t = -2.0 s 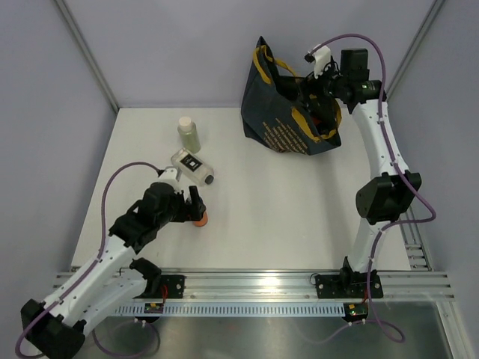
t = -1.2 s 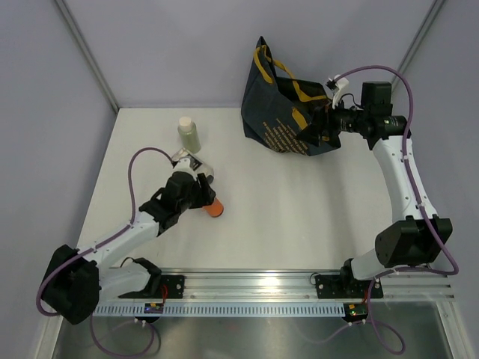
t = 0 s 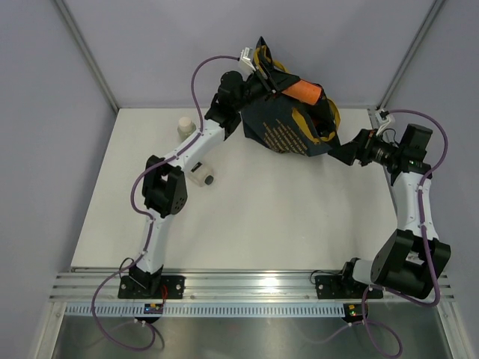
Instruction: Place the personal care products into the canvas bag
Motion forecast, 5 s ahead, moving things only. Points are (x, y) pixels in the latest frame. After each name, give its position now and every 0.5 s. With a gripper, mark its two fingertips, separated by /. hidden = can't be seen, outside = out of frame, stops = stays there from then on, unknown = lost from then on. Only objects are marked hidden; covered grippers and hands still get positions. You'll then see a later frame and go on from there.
orange bottle: (295, 88) (282, 101) (283, 106) (289, 111) (293, 115) stops
pale green bottle with white cap: (189, 135) (189, 135) (189, 135) (189, 135) (189, 135) (189, 135) (189, 135) (190, 134) (196, 131) (213, 133) (248, 120)
robot's left gripper: (292, 83)/(297, 76) (270, 99)/(282, 96) (273, 99)/(286, 96) (268, 88)/(289, 83) (208, 92)/(233, 93) (174, 151)/(198, 146) (178, 138)/(199, 133) (180, 132)/(196, 127) (190, 132)/(199, 121) (215, 137)/(216, 124) (260, 109)/(264, 100)
robot's right gripper: (330, 151)/(341, 149) (329, 154)/(339, 152) (328, 156)/(339, 153) (327, 162)/(339, 156) (325, 174)/(337, 162) (318, 163)/(334, 153) (319, 162)/(335, 154) (318, 163)/(335, 155) (318, 163)/(334, 155) stops

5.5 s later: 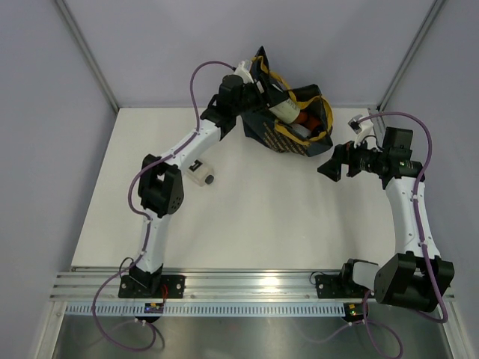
pale green bottle with white cap: (281, 107) (289, 117) (299, 125) (302, 129) stops
clear bottle with black cap: (192, 167) (192, 167) (192, 167) (192, 167) (192, 167) (192, 167) (194, 166) (207, 183) (203, 180) (208, 152) (256, 111)
robot's left gripper: (274, 102)/(286, 96) (278, 98)/(293, 94) (272, 88)/(294, 82) (212, 72)/(240, 70) (157, 157)/(184, 158) (154, 178)/(180, 175) (155, 182)/(180, 178) (160, 185)/(184, 180) (166, 185)/(187, 179) (167, 182)/(187, 176) (169, 179)/(190, 172)
robot's right gripper: (318, 169)/(335, 159) (318, 171)/(335, 161) (318, 172)/(334, 162) (283, 178)/(293, 156) (200, 180)/(217, 166) (193, 176)/(211, 165) (196, 179)/(211, 168) (211, 201)/(223, 195) (209, 185)/(217, 190) (217, 154)/(220, 163) (264, 111)/(264, 123)

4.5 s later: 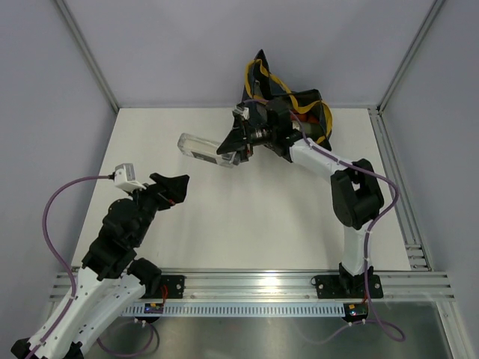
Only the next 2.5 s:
clear bottle with black cap: (208, 150) (260, 108) (282, 107) (299, 109) (304, 112) (303, 114)
robot's left gripper: (166, 182)/(187, 175) (170, 178)/(191, 172) (175, 177)/(196, 171) (178, 180)/(198, 174) (179, 180)/(199, 174) (181, 177)/(204, 172)
robot's right gripper: (218, 152)/(221, 161) (268, 109)/(268, 120) (293, 105)/(297, 119) (302, 103)/(315, 115) (298, 105)/(321, 105) (346, 109)/(377, 109)

